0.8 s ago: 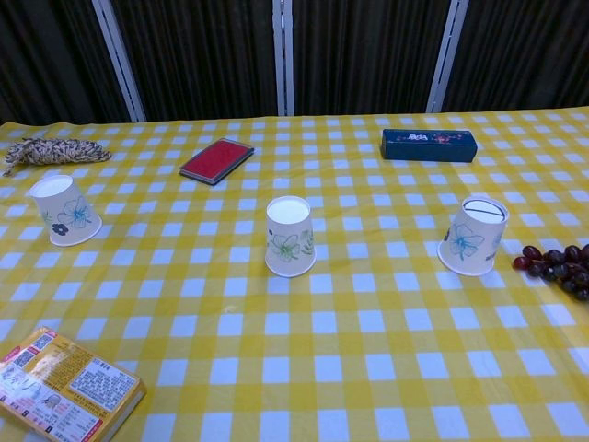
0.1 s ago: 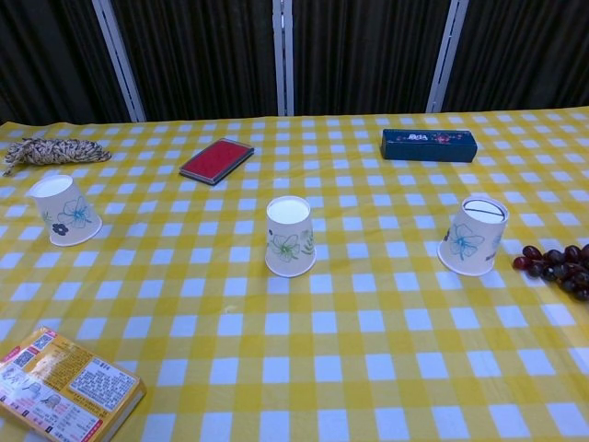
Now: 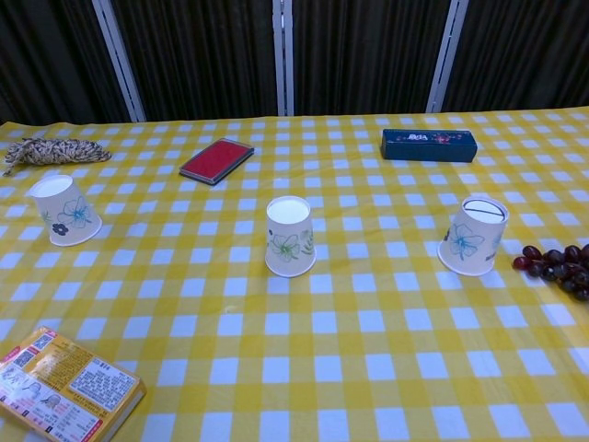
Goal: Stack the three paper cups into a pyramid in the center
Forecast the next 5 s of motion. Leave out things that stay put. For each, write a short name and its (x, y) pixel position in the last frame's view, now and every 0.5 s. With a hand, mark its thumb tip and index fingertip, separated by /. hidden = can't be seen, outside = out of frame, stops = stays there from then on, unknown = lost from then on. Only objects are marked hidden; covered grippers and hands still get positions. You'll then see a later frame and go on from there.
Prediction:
paper cup with blue flowers: (66, 211) (66, 211) (66, 211) (66, 211) (66, 209) (129, 207) (200, 218) (253, 237) (257, 241) stops
paper cup with green flowers: (290, 237) (290, 237) (290, 237) (290, 237) (290, 237) (290, 237) (297, 236) (308, 235) stops
left robot hand: outside outside (15, 199)/(45, 157) (30, 208)/(56, 174) (38, 201)/(60, 173) (99, 198)/(124, 169) (172, 207)/(196, 176) (226, 227)/(251, 188) (197, 216)/(228, 155) outside outside

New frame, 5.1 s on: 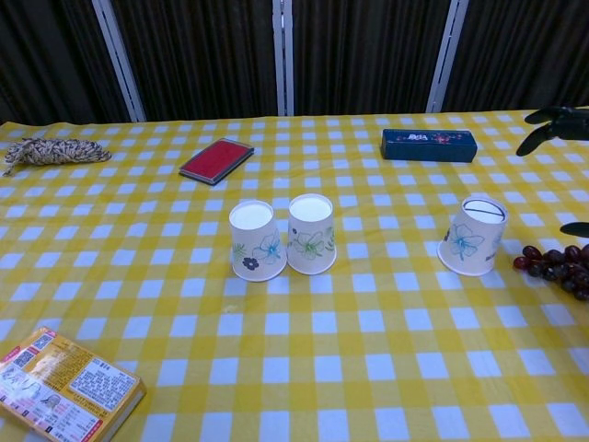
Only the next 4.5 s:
paper cup with black line: (473, 237) (473, 237) (473, 237) (471, 238) (424, 203) (320, 158) (289, 181) stops
right robot hand: (561, 228)/(519, 154) (519, 234)/(483, 175) (509, 232)/(480, 189) (494, 233)/(473, 200) (448, 197)/(428, 160) (341, 151)/(321, 109) (306, 175)/(284, 135) (306, 179)/(288, 139) (310, 180)/(280, 122) (429, 159)/(388, 79)

